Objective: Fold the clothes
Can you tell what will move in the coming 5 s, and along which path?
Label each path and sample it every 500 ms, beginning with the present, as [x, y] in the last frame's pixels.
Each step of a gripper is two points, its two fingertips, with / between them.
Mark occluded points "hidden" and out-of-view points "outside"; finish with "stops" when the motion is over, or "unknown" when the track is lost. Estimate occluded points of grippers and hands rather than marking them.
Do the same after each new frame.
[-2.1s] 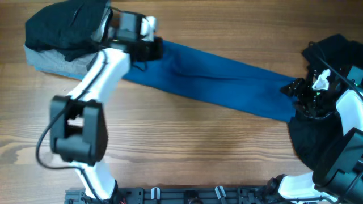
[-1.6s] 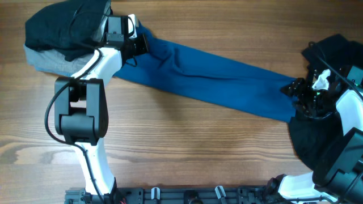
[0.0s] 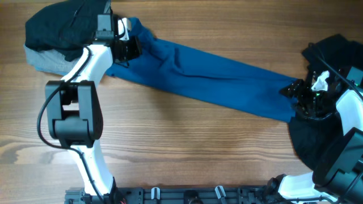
blue shirt: [199, 75] [202, 74] [201, 73] [201, 73] [200, 72] [196, 72] [193, 71] [191, 71] [191, 74] [197, 74] [205, 74]
robot's left gripper: [141, 48]/[141, 48] [157, 44]/[157, 44] [175, 45]/[177, 45] [137, 62]/[138, 62] [127, 71]/[127, 71] [121, 72]/[121, 72] [121, 73]/[121, 73] [122, 74]/[122, 74] [113, 64]/[113, 64] [111, 65]/[111, 65] [122, 65]/[122, 65]
robot's right gripper: [280, 91]/[291, 104] [280, 91]/[291, 104] [279, 93]/[290, 106] [278, 105]/[291, 118] [277, 103]/[293, 119] [272, 92]/[286, 103] [273, 92]/[289, 101] [270, 90]/[276, 93] [269, 102]/[270, 102] [329, 87]/[330, 88] [262, 69]/[263, 69]

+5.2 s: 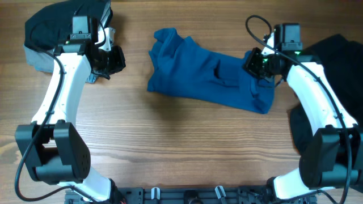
blue shirt: [208, 74] [207, 74] [207, 74] [207, 74] [207, 74] [209, 74] [218, 75] [219, 75] [195, 80] [208, 89] [213, 91]
robot's left gripper: [124, 65]/[124, 65] [131, 67]/[137, 65] [212, 90]/[226, 95] [216, 76]/[216, 76] [208, 75]/[209, 75] [214, 89]/[217, 90] [162, 56]/[183, 54] [185, 69]/[194, 69] [163, 49]/[163, 49] [204, 87]/[224, 100] [223, 88]/[223, 88]
robot's right gripper: [243, 65]/[245, 66] [247, 76]/[256, 81] [268, 86]/[270, 87] [267, 90]/[270, 92] [258, 111]/[259, 112] [260, 82]/[261, 83] [279, 81]/[287, 85] [271, 70]/[281, 74] [272, 69]/[281, 72] [271, 69]/[282, 73] [269, 69]/[280, 73]

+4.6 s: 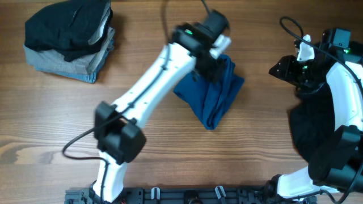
blue shirt: [211, 91] [214, 91] [217, 92] [218, 92] [218, 93] [218, 93] [212, 98] [160, 22] [123, 20] [85, 17] [70, 16]
robot's left gripper: [202, 68]/[217, 76] [225, 99]/[227, 99] [190, 77]/[191, 77] [193, 86]/[194, 86] [184, 79]/[198, 79] [185, 72]/[202, 79] [207, 90]/[208, 91] outside [57, 24]/[62, 17] [24, 10]/[57, 7] [55, 80]/[99, 84]
robot's right gripper: [269, 72]/[280, 76] [272, 67]/[283, 71] [231, 92]/[232, 92] [254, 101]/[266, 105] [229, 101]/[229, 101] [229, 102]/[230, 102] [229, 108]/[230, 108] [229, 88]/[230, 88] [229, 92]/[230, 92] [244, 85]/[245, 85] [253, 114]/[284, 111]

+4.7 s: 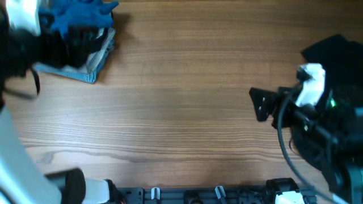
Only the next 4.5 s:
robot's left gripper: [56, 21]/[97, 34] [46, 115]/[96, 123] [41, 141]/[94, 152] [40, 141]/[94, 152] [40, 141]/[94, 152] [39, 137]/[93, 147] [55, 92]/[101, 99] [81, 102]/[117, 108] [96, 106]/[126, 112] [96, 106]/[126, 112]
robot's right gripper: [248, 95]/[277, 93] [253, 116]/[284, 113] [264, 114]/[303, 104] [242, 113]/[274, 100] [233, 119]/[261, 103] stops

